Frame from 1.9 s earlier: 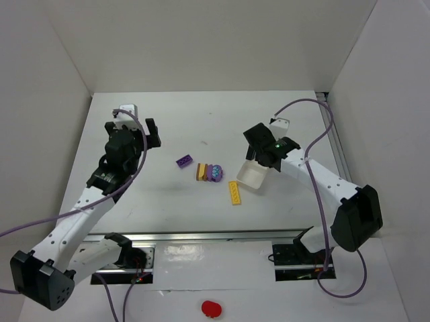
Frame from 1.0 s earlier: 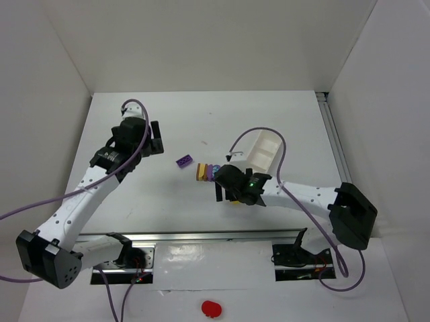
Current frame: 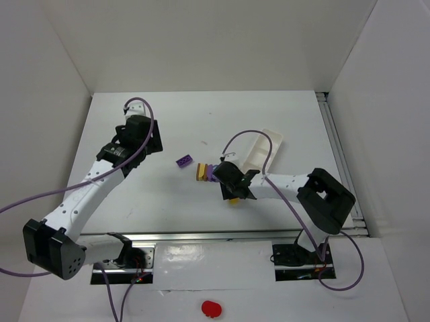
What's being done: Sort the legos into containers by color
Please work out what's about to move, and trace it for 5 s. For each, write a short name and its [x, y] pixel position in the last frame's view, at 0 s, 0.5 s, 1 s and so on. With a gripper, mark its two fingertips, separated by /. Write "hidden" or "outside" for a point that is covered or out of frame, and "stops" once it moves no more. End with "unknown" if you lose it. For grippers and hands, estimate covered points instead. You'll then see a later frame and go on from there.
long yellow lego plate: [233, 193] hidden hidden hidden [269, 140] stops
robot's left gripper: [135, 144]/[156, 141] [134, 131]/[155, 127] [137, 125]/[159, 122] [136, 124]/[158, 122] [138, 125]/[161, 124] [143, 129]/[165, 127] [156, 149]/[176, 148] [129, 149]/[147, 138] [124, 150]/[140, 137] [124, 151]/[140, 138] [137, 153]/[154, 143]
robot's right gripper: [227, 193]/[234, 191] [226, 156]/[234, 153] [270, 124]/[277, 126] [267, 128]/[278, 133] [265, 123]/[282, 131] [215, 139]/[232, 139] [197, 165]/[215, 160] [181, 165]/[199, 155] [180, 169]/[196, 159] [181, 165]/[194, 157] [218, 140]/[235, 139]

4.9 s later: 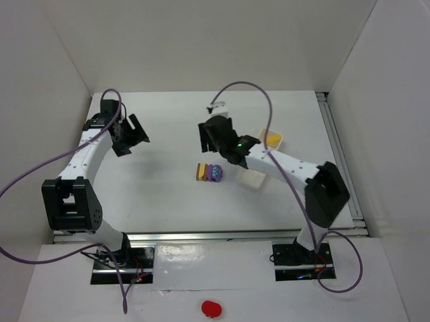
yellow lego with brown base: [201, 172] [201, 172] [201, 172] [201, 172] [201, 172] [201, 172] [202, 166] [199, 166] [197, 167] hidden [197, 159]
purple lego with teal flower: [217, 173] [217, 173] [217, 173] [217, 173] [217, 173] [217, 173] [218, 168] [215, 169] [212, 171] [208, 174] hidden
robot's left gripper: [131, 151]/[148, 141] [162, 154]/[180, 149] [167, 154]/[185, 150] [146, 146]/[165, 140] [145, 151]/[163, 145] [147, 152]/[165, 146] [150, 153]/[168, 148] [154, 152]/[171, 147] [156, 150]/[173, 145] [155, 150]/[173, 145] [161, 151]/[178, 144]
robot's right gripper: [205, 142]/[222, 138] [243, 166]/[260, 167] [243, 168]/[263, 169] [207, 164]/[227, 159] [205, 173]/[218, 167] [211, 177]/[225, 167] [209, 173]/[223, 163] [206, 175]/[220, 164] [205, 179]/[218, 168] [206, 181]/[219, 167] [207, 175]/[217, 165]

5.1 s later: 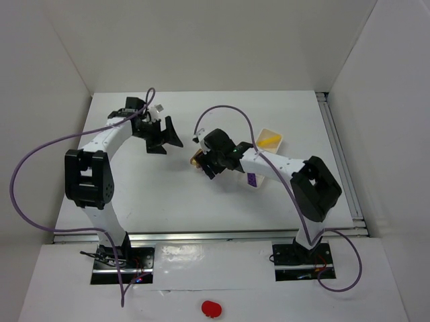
yellow lego with brown base: [197, 159] [197, 157] [197, 155] [196, 148] [191, 135] [189, 128] [188, 127] [190, 127] [190, 143] [193, 155] [193, 154]
thin brown lego plate: hidden hidden hidden hidden [193, 134] [193, 131] [195, 131] [209, 136] [217, 140] [217, 144] [211, 147]
rounded purple lego brick: hidden hidden hidden hidden [198, 135] [198, 133] [200, 133] [214, 137] [221, 142] [221, 145] [215, 147]
purple lego with teal flower: hidden hidden hidden [208, 159] [205, 144] [204, 136] [207, 136] [222, 140] [229, 144] [228, 147] [223, 149]
robot's left gripper: [167, 153]/[182, 146] [186, 159]/[195, 152] [195, 162]/[202, 155] [196, 155]/[198, 152] [191, 138]/[191, 136] [191, 132]/[191, 129] [189, 132]/[189, 130] [189, 134]/[189, 132] [189, 153]/[193, 151] [183, 147]/[195, 141] [205, 144]/[209, 142]
robot's right gripper: [207, 173]/[218, 162] [207, 171]/[219, 161] [207, 171]/[218, 161] [202, 165]/[219, 152] [208, 138]/[222, 134] [203, 142]/[211, 141] [207, 140]/[209, 141] [224, 146]/[228, 146] [230, 148]/[234, 148] [229, 151]/[233, 152] [224, 155]/[227, 155]

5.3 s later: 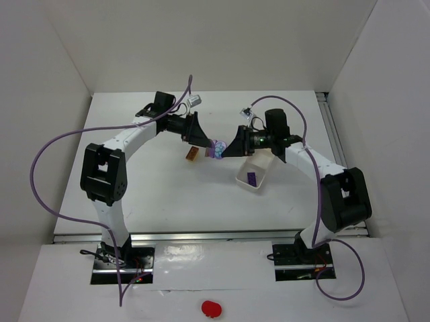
thin brown lego plate: [208, 149] [207, 148] [206, 148] [204, 146] [201, 143] [201, 143] [202, 144] [207, 146] [210, 145] [211, 141] [211, 140]
rounded purple lego brick: [212, 149] [211, 148] [210, 148] [208, 146] [205, 143] [205, 142] [206, 143] [212, 146] [214, 144] [215, 141] [215, 140]
purple lego with teal flower: [220, 150] [219, 148] [218, 148] [224, 146] [243, 156] [248, 170] [245, 175] stops
robot's left gripper: [210, 147]/[212, 145] [212, 147]/[212, 147] [212, 148]/[212, 147] [211, 147]/[211, 147] [206, 144]/[207, 143] [206, 143]/[207, 142] [206, 144]/[208, 143] [212, 147]/[213, 146] [215, 148]/[215, 147] [217, 141]/[218, 140] [217, 141]/[217, 140]
robot's right gripper: [222, 154]/[224, 154] [220, 152]/[223, 152] [219, 152]/[221, 152] [217, 150]/[220, 150] [245, 153]/[252, 154] [245, 174]/[252, 175] [248, 171]/[253, 171] [230, 155]/[245, 155] [214, 147]/[224, 146] [212, 149]/[218, 148] [213, 148]/[215, 148]

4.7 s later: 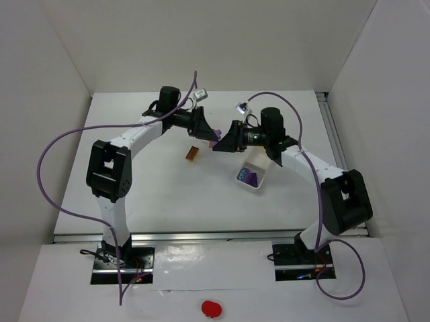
rounded purple lego brick: [216, 139] [215, 140] [216, 141] [217, 142] [217, 141] [218, 141] [219, 141] [228, 141] [248, 155] [258, 171] [257, 176]
robot's left gripper: [217, 140]/[218, 139] [217, 142]/[217, 141] [213, 140]/[213, 138] [211, 139]/[211, 136] [214, 139]/[214, 137] [215, 138]/[215, 136] [216, 136]/[216, 136] [212, 135]/[212, 134] [208, 135]/[209, 134] [208, 137]/[210, 135] [211, 139]/[213, 137]
robot's right gripper: [213, 148]/[216, 148] [213, 148]/[215, 148] [214, 149]/[217, 149] [215, 150]/[217, 150] [215, 150]/[217, 150] [215, 150]/[217, 150] [216, 149]/[218, 149] [221, 147]/[224, 147] [246, 163]/[253, 165] [254, 177]/[261, 179] [250, 177]/[263, 180]

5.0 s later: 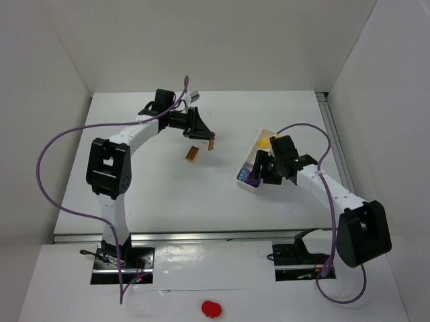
yellow lego with brown base: [193, 154] [193, 154] [193, 154] [193, 154] [193, 154] [193, 154] [193, 154] [193, 154] [193, 154] [192, 154] [206, 142]
thin brown lego plate: [212, 141] [215, 143] [216, 142] [216, 141] [226, 145] hidden [254, 158] stops
robot's left gripper: [211, 138]/[213, 137] [215, 140]/[216, 139] [216, 140]/[216, 139] [217, 138]/[216, 137] [216, 139]/[217, 134] [197, 144]/[210, 138] [179, 152]/[197, 148] [181, 150]/[199, 148] [184, 152]/[202, 154] [189, 154]/[195, 155] [209, 137]/[211, 136]
robot's right gripper: [250, 178]/[263, 181] [231, 153]/[246, 155] [213, 148]/[221, 149] [212, 145]/[214, 145] [219, 148]/[223, 149] [253, 154]/[260, 157] [254, 156]/[262, 159] [251, 152]/[264, 156] [253, 146]/[267, 149] [252, 146]/[266, 150] [223, 143]/[235, 143]

